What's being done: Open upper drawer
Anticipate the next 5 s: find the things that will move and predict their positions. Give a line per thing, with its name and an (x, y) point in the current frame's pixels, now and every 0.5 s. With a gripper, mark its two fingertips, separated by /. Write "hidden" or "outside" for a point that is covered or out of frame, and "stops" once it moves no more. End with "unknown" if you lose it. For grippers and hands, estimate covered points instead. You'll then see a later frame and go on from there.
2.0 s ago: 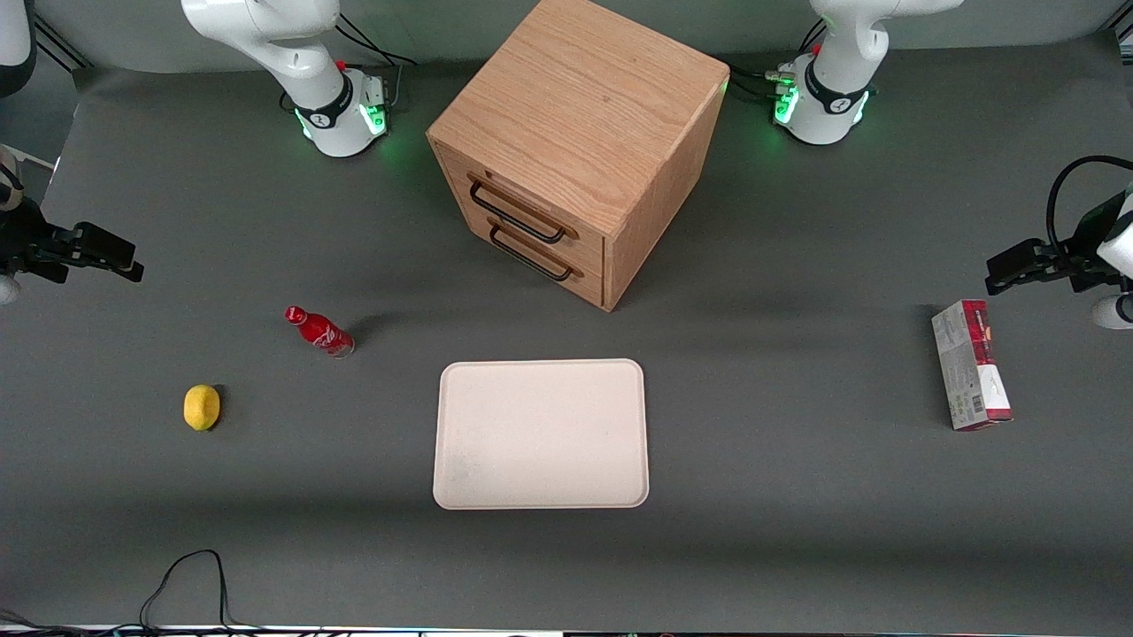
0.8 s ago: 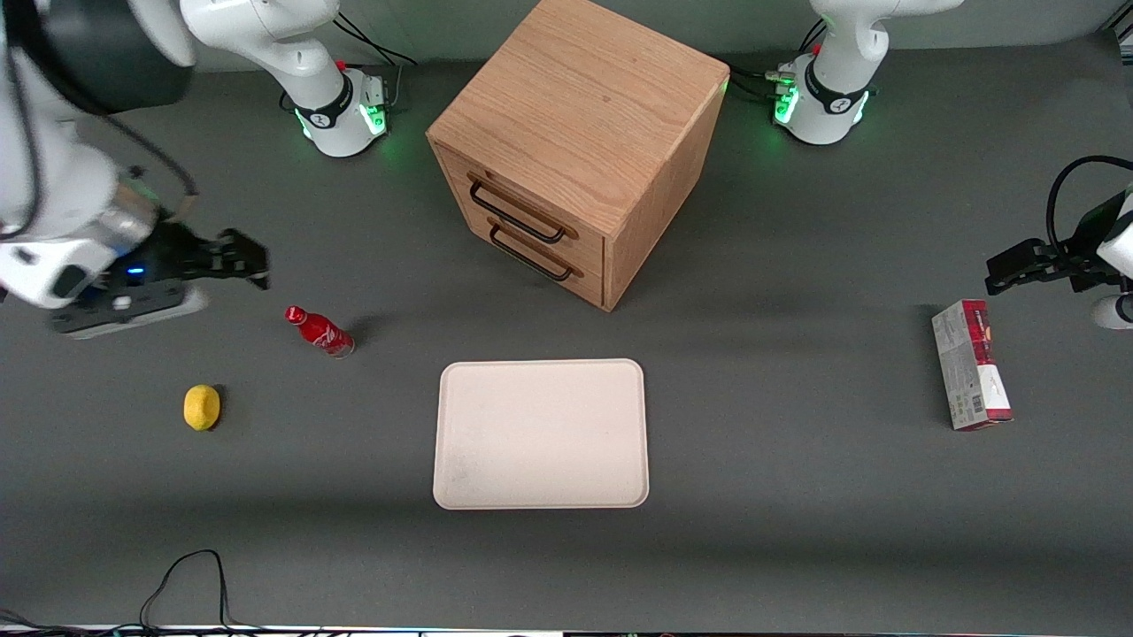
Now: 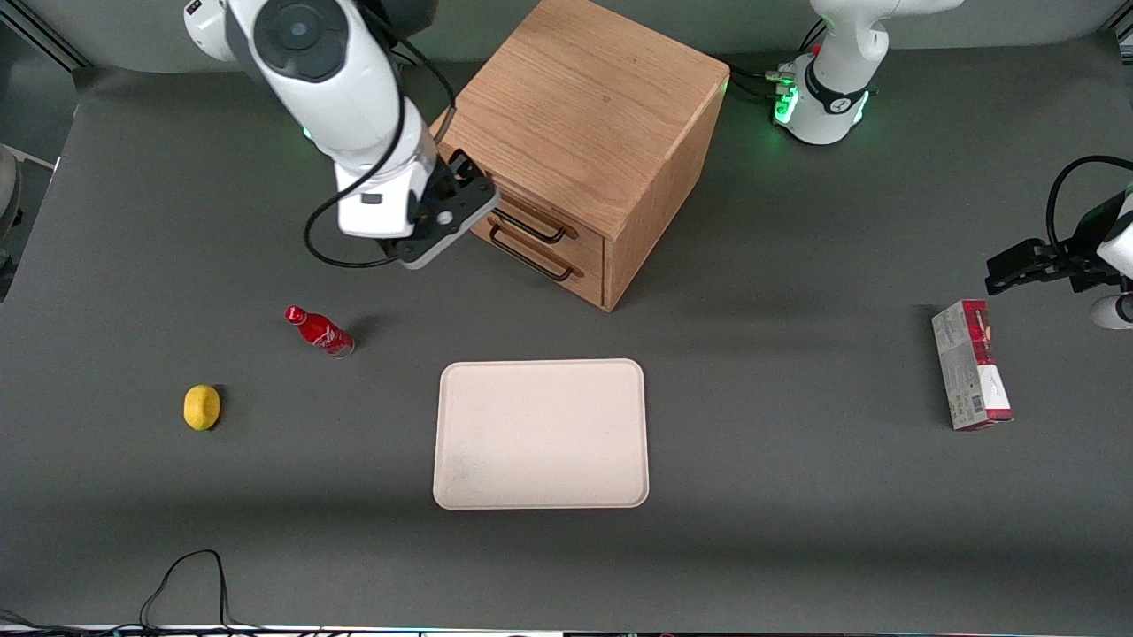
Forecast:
wooden upper drawer with black handle: (563, 154) (563, 154) (563, 154) (563, 154) (563, 154) (563, 154) (563, 154) (563, 154) (563, 154) (562, 156) (550, 173)
gripper: (418, 251)/(469, 209) (447, 252)/(488, 203) (460, 246)/(495, 194) (465, 246)/(498, 194) (472, 257)/(505, 209) (474, 261)/(506, 215) (484, 253)/(514, 206) (482, 260)/(511, 214) (482, 265)/(512, 219) (483, 267)/(512, 221) (475, 291)/(507, 246)

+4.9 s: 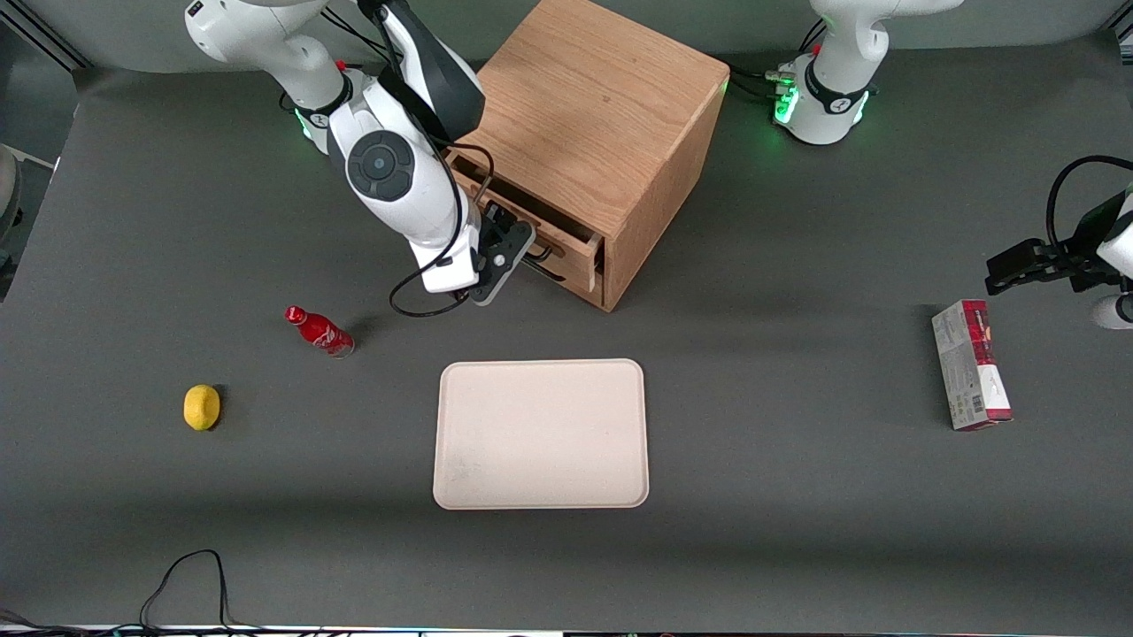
wooden upper drawer with black handle: (552, 170) (538, 189) (524, 208) (510, 228) (493, 250) (483, 263) stops
gripper: (477, 285)/(508, 241) (459, 312)/(492, 268) (444, 329)/(476, 283) (424, 354)/(459, 308) (399, 375)/(436, 330) (382, 392)/(421, 348) (378, 397)/(416, 353) (364, 400)/(406, 351) (301, 371)/(359, 329) (189, 331)/(261, 312) (99, 306)/(166, 298)

